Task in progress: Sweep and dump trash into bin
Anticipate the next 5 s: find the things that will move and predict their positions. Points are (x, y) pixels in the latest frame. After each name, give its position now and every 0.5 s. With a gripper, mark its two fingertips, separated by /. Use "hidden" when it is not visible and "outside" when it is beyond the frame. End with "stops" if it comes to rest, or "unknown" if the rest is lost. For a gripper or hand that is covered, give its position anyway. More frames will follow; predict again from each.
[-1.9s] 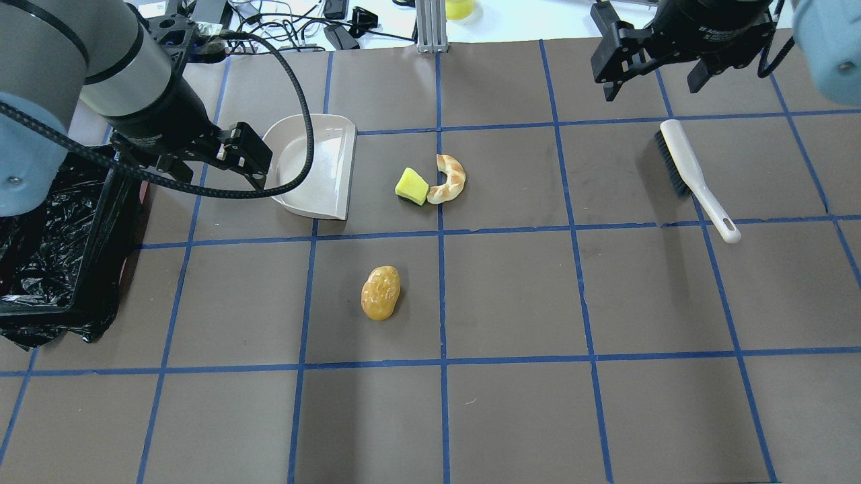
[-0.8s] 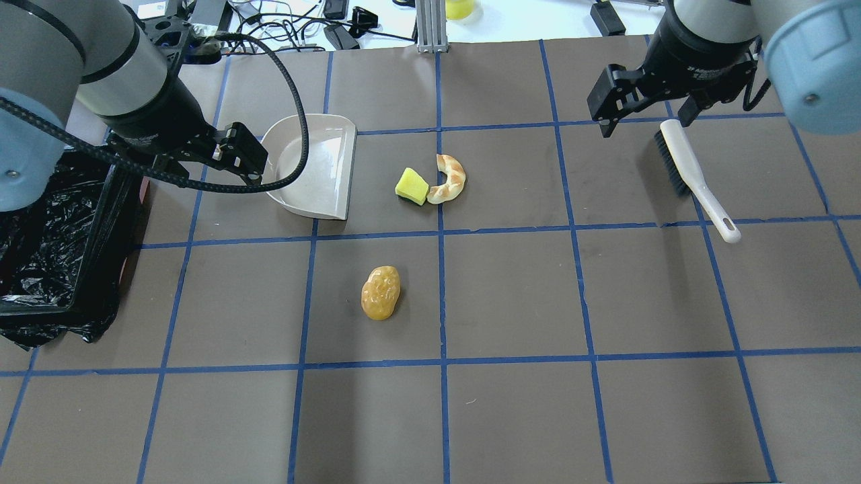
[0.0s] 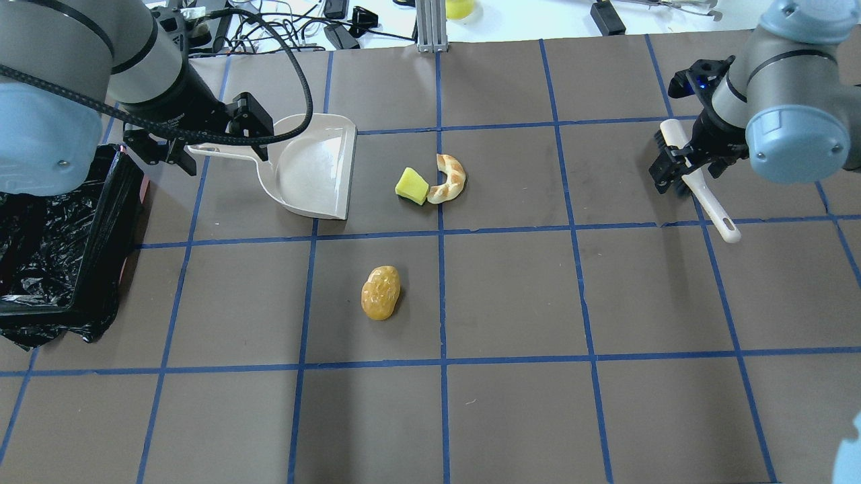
white brush with black bristles: (693, 175) (693, 175) (693, 175) (693, 175) (692, 175) (688, 176) (693, 171) (676, 164) (595, 182) (499, 193) (466, 187)
robot's left gripper: (198, 172)/(263, 157) (170, 185)/(228, 152) (156, 181)/(200, 139) (175, 176)/(203, 130) (198, 166)/(222, 123) (210, 161)/(228, 119) (215, 170)/(226, 130) (219, 165)/(228, 126) (222, 168)/(231, 130) (225, 165)/(232, 138) (222, 154)/(226, 141)
robot's right gripper: (662, 186)/(712, 172) (682, 195)/(727, 182) (691, 207)/(732, 196) (702, 219)/(743, 211) (704, 226)/(738, 220) (707, 231)/(730, 227) (713, 226)/(728, 224) (677, 220)/(692, 219) (580, 239)/(596, 239) (500, 249)/(514, 250) (458, 240)/(472, 241)

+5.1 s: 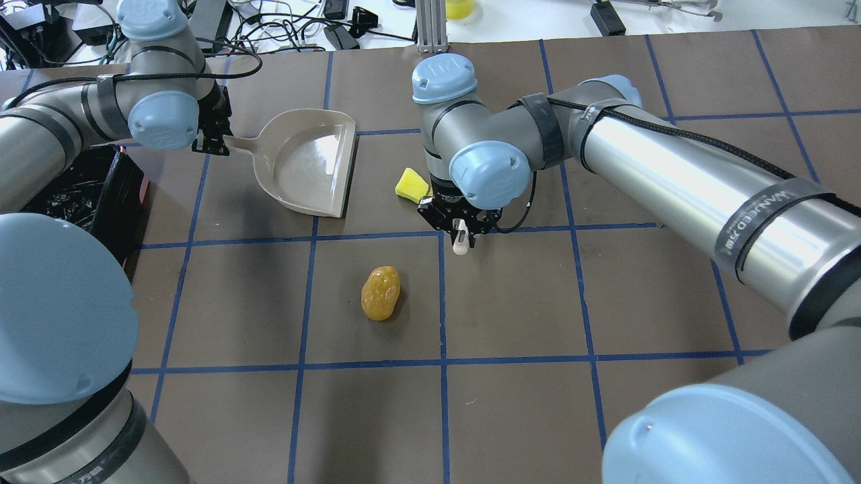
beige dustpan: (295, 159) (284, 159) (274, 160) (275, 159) (276, 159) (276, 159) (276, 161) (275, 169) (275, 178) (274, 190) (272, 216)
white brush with black bristles: (461, 186) (433, 185) (405, 184) (378, 187) (356, 187) (318, 184) (311, 182) (350, 171) (388, 161) (426, 160) (457, 188)
yellow sponge piece: (412, 186) (395, 183) (379, 180) hidden hidden hidden hidden hidden hidden (285, 171) (282, 197)
curved croissant: hidden hidden hidden hidden hidden hidden hidden hidden hidden (298, 197) (296, 222)
robot's left gripper: (219, 153)/(223, 139) (203, 148)/(208, 135) (203, 153)/(207, 140) (204, 154)/(207, 141) (205, 155)/(208, 142) (205, 155)/(208, 142) (205, 155)/(208, 141) (205, 155)/(208, 142) (200, 153)/(204, 139) (201, 183)/(206, 169) (193, 211)/(198, 197)
robot's right gripper: (454, 239)/(468, 240) (427, 237)/(441, 239) (405, 241)/(418, 243) (370, 243)/(383, 246) (343, 244)/(356, 247) (306, 238)/(319, 242) (287, 238)/(301, 242) (302, 228)/(317, 232) (367, 206)/(382, 207) (430, 227)/(446, 227) (461, 257)/(476, 257)

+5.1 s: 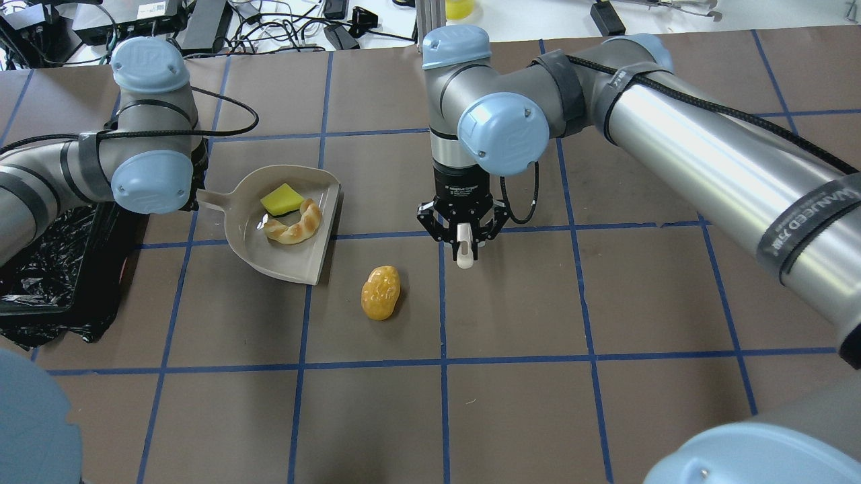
beige dustpan: (272, 219) (275, 247) (276, 256) (277, 263) (279, 264) (280, 263) (278, 258) (278, 255) (277, 251) (284, 250) (289, 249)
white brush with black bristles: (461, 192) (455, 234) (435, 258) (413, 281) (387, 292) (358, 286) (342, 279) (331, 270) (325, 266) (334, 271) (336, 274)
yellow sponge piece: (281, 200) (285, 227) (285, 236) (284, 242) (285, 244) (284, 242) (281, 239) (281, 238) (280, 235) (285, 231) (289, 231)
curved croissant: (296, 226) (302, 254) (303, 262) (304, 268) (304, 269) (302, 269) (299, 264) (295, 260) (294, 257) (298, 254) (304, 251)
robot's left gripper: (191, 215)/(197, 200) (194, 243)/(198, 227) (203, 267)/(207, 252) (196, 272)/(200, 256) (198, 271)/(200, 255) (199, 270)/(201, 254) (198, 265)/(200, 249) (198, 264)/(200, 248) (197, 258)/(199, 242) (204, 257)/(206, 241) (209, 254)/(211, 238)
robot's right gripper: (462, 261)/(478, 261) (456, 290)/(471, 291) (436, 327)/(452, 329) (401, 351)/(415, 355) (367, 355)/(381, 359) (337, 346)/(351, 350) (316, 336)/(331, 341) (305, 327)/(320, 331) (308, 326)/(323, 329) (338, 326)/(353, 327) (339, 332)/(354, 333)

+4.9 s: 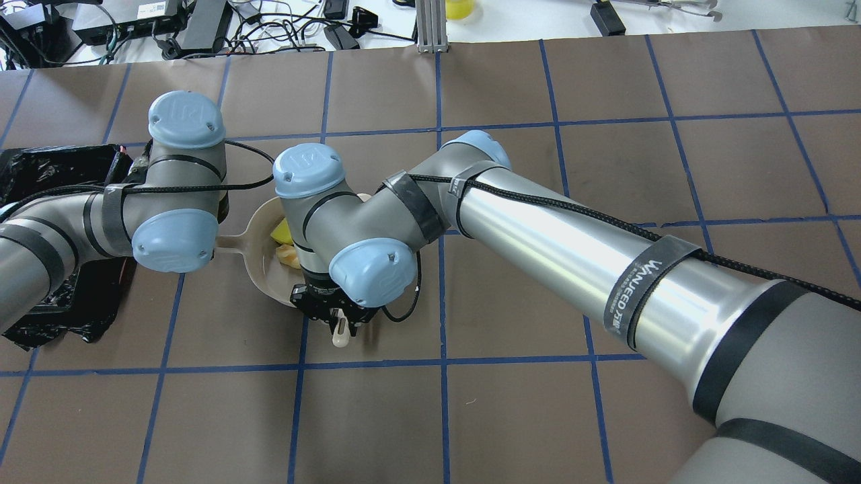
beige dustpan: (288, 250) (299, 239) (302, 238) (306, 229) (297, 206) (238, 182) (170, 167) (121, 186) (57, 206) (27, 214) (7, 217)
white brush with black bristles: (336, 274) (334, 275) (366, 257) (433, 225) (511, 188) (610, 156) (678, 144) (693, 156) (698, 164) stops
yellow sponge piece: (289, 231) hidden (305, 213) (310, 205) (300, 182) (244, 157) (179, 142) (132, 158) (72, 172) (39, 177) (15, 180)
curved croissant: (303, 253) (309, 239) (314, 236) (321, 227) (314, 203) (258, 177) (192, 160) (142, 178) (78, 198) (43, 207) (17, 212)
orange-brown potato: hidden hidden (329, 268) (334, 257) (324, 232) (260, 209) (188, 198) (133, 218) (59, 240) (25, 246) (3, 247)
robot's left gripper: (208, 255)/(210, 239) (220, 245)/(221, 229) (223, 244)/(225, 228) (230, 241)/(232, 226) (216, 216)/(217, 200) (157, 190)/(160, 174) (79, 184)/(84, 167) (10, 201)/(17, 183) outside outside outside
robot's right gripper: (340, 332)/(355, 333) (328, 332)/(344, 334) (365, 316)/(380, 316) (440, 285)/(456, 284) (526, 241)/(542, 240) (629, 207)/(646, 206) (699, 205)/(715, 204) (716, 218)/(730, 217) (716, 222)/(731, 221) (712, 210)/(741, 207) (714, 186)/(768, 178)

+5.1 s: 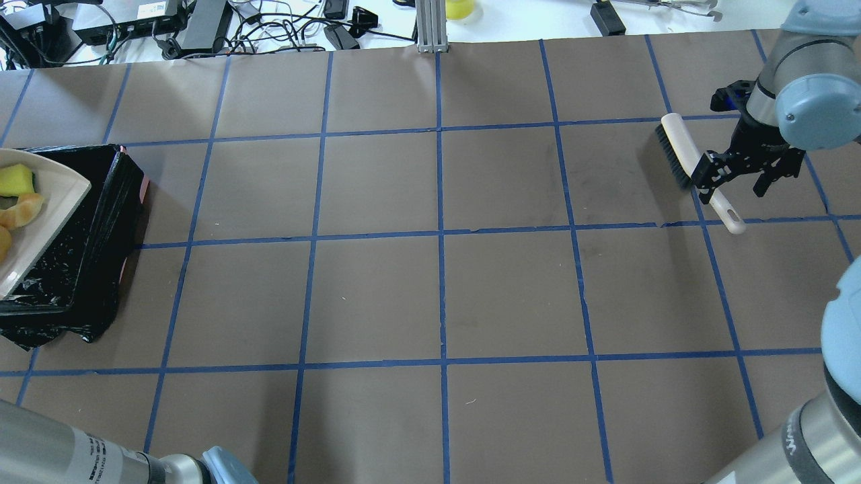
beige dustpan: (4, 218) (3, 201) (1, 185) (0, 168) (0, 163) (0, 150) (0, 142) (0, 140) (0, 135) (0, 128) (12, 124)
yellow sponge piece: (12, 180) (12, 172) (11, 164) (11, 156) (7, 161) (19, 178) (14, 181) (10, 180) (3, 178) (24, 189) (47, 200)
curved croissant: (13, 212) (12, 205) (10, 197) (8, 190) (13, 200) (75, 250) (83, 254) stops
orange-brown potato: (0, 247) (10, 257) (21, 266) (31, 275) (44, 285) (58, 286) stops
robot's right gripper: (719, 180)/(775, 173) (729, 130)/(797, 117) (647, 107)/(725, 92) (557, 122)/(632, 109) (537, 125)/(611, 115) (534, 126)/(608, 117) (534, 127)/(608, 118) (536, 126)/(610, 117) (549, 124)/(626, 117) (573, 141)/(652, 132) (572, 144)/(650, 135)

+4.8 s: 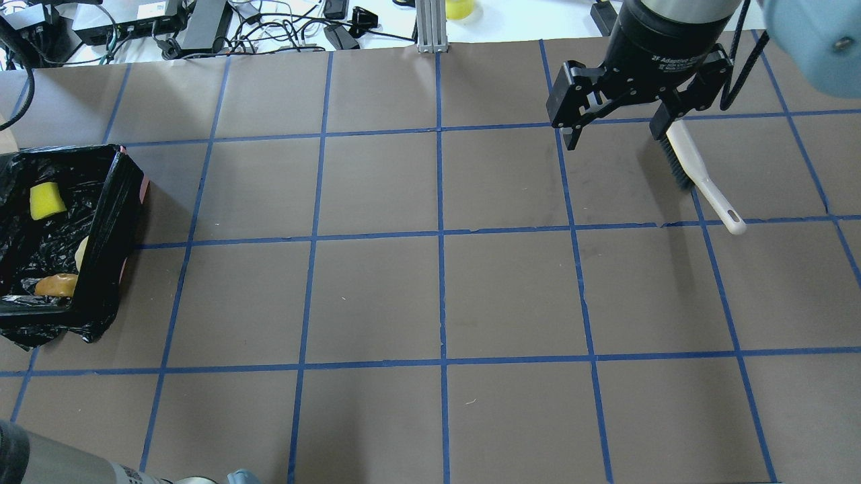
beige dustpan: (0, 124) (29, 125) (62, 127) (136, 130) (210, 133) (252, 142) (273, 156) (292, 167) stops
robot's left gripper: outside outside outside (76, 67)/(92, 54) (160, 110)/(167, 93) (198, 139)/(202, 123) (214, 157)/(218, 143) (221, 165)/(224, 152) stops

